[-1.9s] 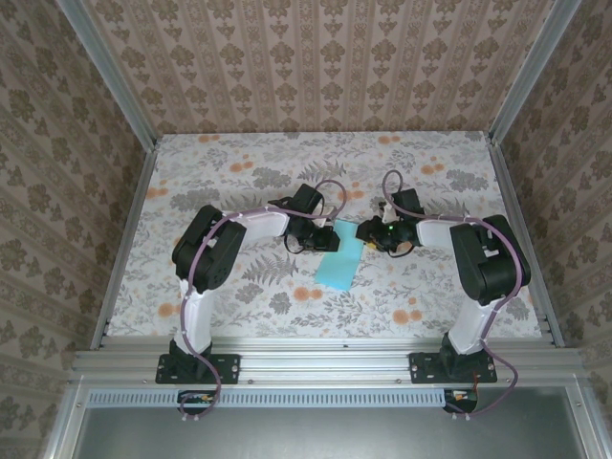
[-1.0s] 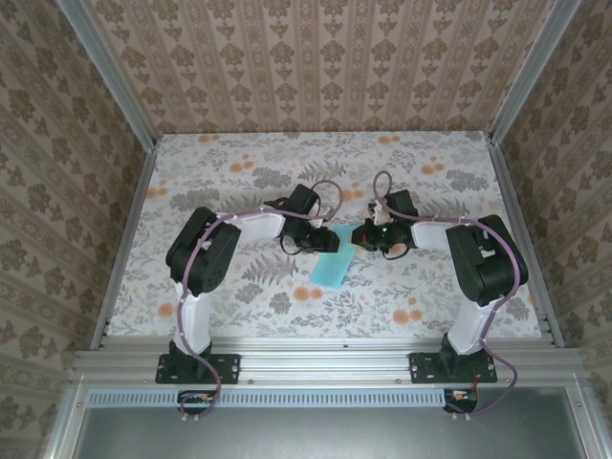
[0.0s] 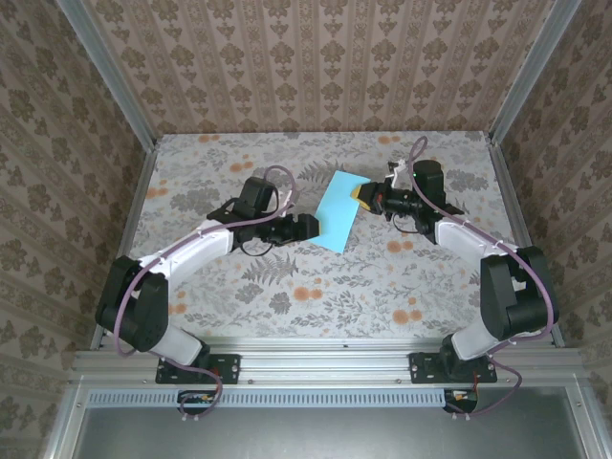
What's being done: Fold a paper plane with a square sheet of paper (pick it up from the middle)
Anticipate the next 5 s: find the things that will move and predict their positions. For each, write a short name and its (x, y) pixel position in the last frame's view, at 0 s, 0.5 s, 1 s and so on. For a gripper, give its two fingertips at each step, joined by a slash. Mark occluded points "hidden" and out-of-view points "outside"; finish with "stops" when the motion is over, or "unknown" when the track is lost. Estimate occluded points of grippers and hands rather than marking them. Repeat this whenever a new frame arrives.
light blue paper sheet: (339, 210) (340, 206) (340, 201) (340, 200) (337, 205) (330, 225) (330, 241) (340, 250) (351, 254) stops
robot's left gripper: (302, 237)/(319, 232) (306, 234)/(321, 228) (306, 231)/(319, 225) (309, 229)/(316, 226) (308, 229)/(309, 229) (304, 248)/(305, 247) (312, 261)/(313, 261) (323, 269)/(324, 269) (325, 269)/(326, 268) (328, 269)/(329, 269) (334, 266)/(336, 266)
robot's right gripper: (352, 195)/(352, 195) (352, 184)/(352, 185) (353, 183)/(353, 183) (353, 185)/(353, 185) (351, 191)/(351, 191) (342, 210)/(342, 211) (337, 225)/(339, 228) (346, 228)/(355, 233) (371, 225)/(382, 229) (360, 245)/(365, 247) (359, 248)/(361, 248)

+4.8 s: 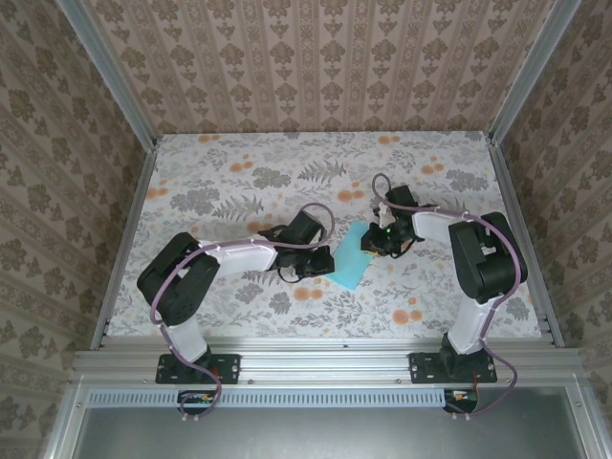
robot's left gripper: (330, 270)/(331, 269) (338, 265)/(340, 264) (346, 262)/(347, 261) (350, 260)/(352, 260) (350, 263)/(352, 262) (351, 264)/(353, 263) (352, 264)/(354, 263) (352, 264)/(354, 263) (353, 264)/(356, 264) stops

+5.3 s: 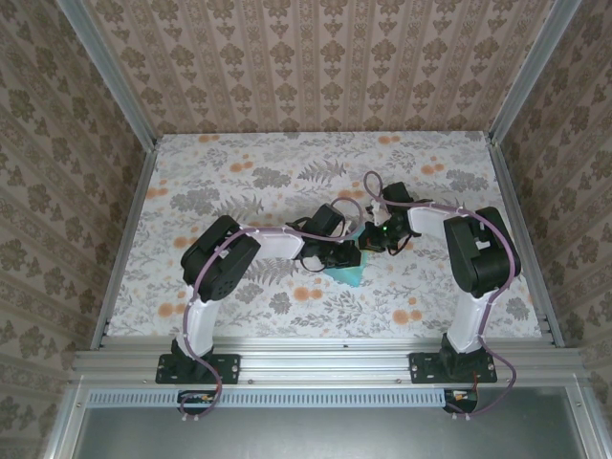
robot's left gripper: (357, 264)/(359, 264) (358, 264)/(359, 264) (358, 265)/(359, 265) (358, 265)/(359, 265) (358, 265)/(360, 264) (358, 265)/(360, 264) (357, 263)/(362, 263) (346, 249)/(352, 249) (343, 254)/(349, 254) stops
robot's right gripper: (359, 249)/(359, 249) (361, 250)/(361, 250) (361, 254)/(361, 254) (365, 261)/(365, 261) (365, 262)/(365, 262) (364, 260)/(364, 260) (365, 260)/(366, 260) (365, 260)/(366, 260) (365, 260)/(366, 260) (366, 260)/(366, 260) (367, 254)/(370, 255)

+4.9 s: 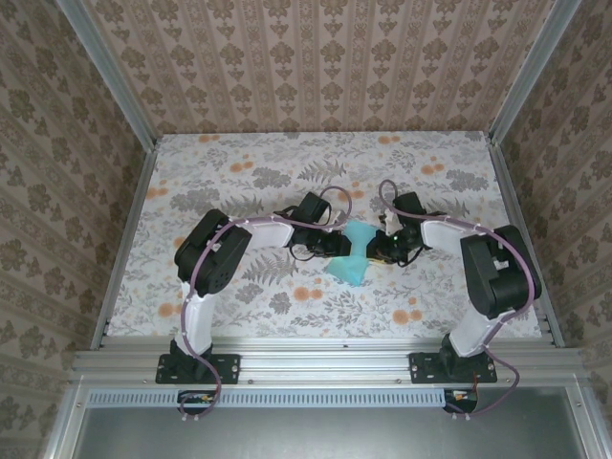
robot's right gripper: (366, 257)/(370, 258) (353, 267)/(355, 267) (350, 274)/(351, 275) (351, 276)/(352, 276) (350, 277)/(351, 277) (351, 280)/(352, 281) (349, 284)/(350, 285) (347, 287)/(348, 288) (345, 289)/(346, 289) (346, 270)/(348, 272) (347, 279)/(349, 280)

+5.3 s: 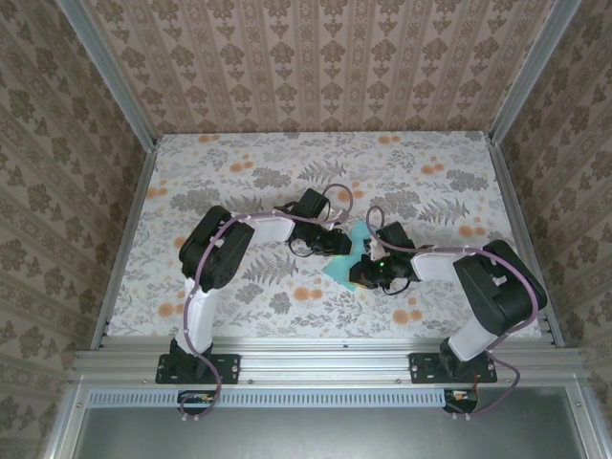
robot's right gripper: (347, 281)/(349, 282) (347, 282)/(349, 283) (346, 284)/(347, 284) (346, 284)/(347, 284) (347, 286)/(349, 286) (353, 295)/(355, 295) (357, 265)/(365, 268) (358, 253)/(366, 257) (356, 259)/(364, 262) (351, 260)/(357, 263) (347, 262)/(350, 264)

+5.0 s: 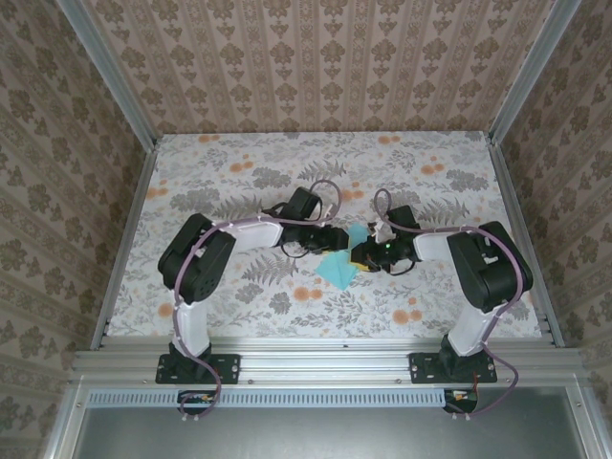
light blue paper sheet: (345, 256) (342, 254) (338, 247) (337, 242) (336, 238) (336, 238) (337, 239) (338, 238) (339, 237) stops
robot's left gripper: (338, 249)/(348, 247) (314, 252)/(329, 248) (319, 241)/(331, 232) (328, 232)/(336, 221) (331, 233)/(338, 222) (331, 236)/(337, 227) (332, 238)/(335, 234) stops
robot's right gripper: (347, 262)/(350, 264) (342, 261)/(343, 262) (336, 245)/(337, 246) (334, 236)/(334, 236) (335, 238)/(335, 238) (337, 239)/(337, 239) (338, 240)/(338, 240) (340, 241)/(343, 245) (341, 252)/(349, 263) (334, 244)/(338, 253) (336, 246)/(337, 249)

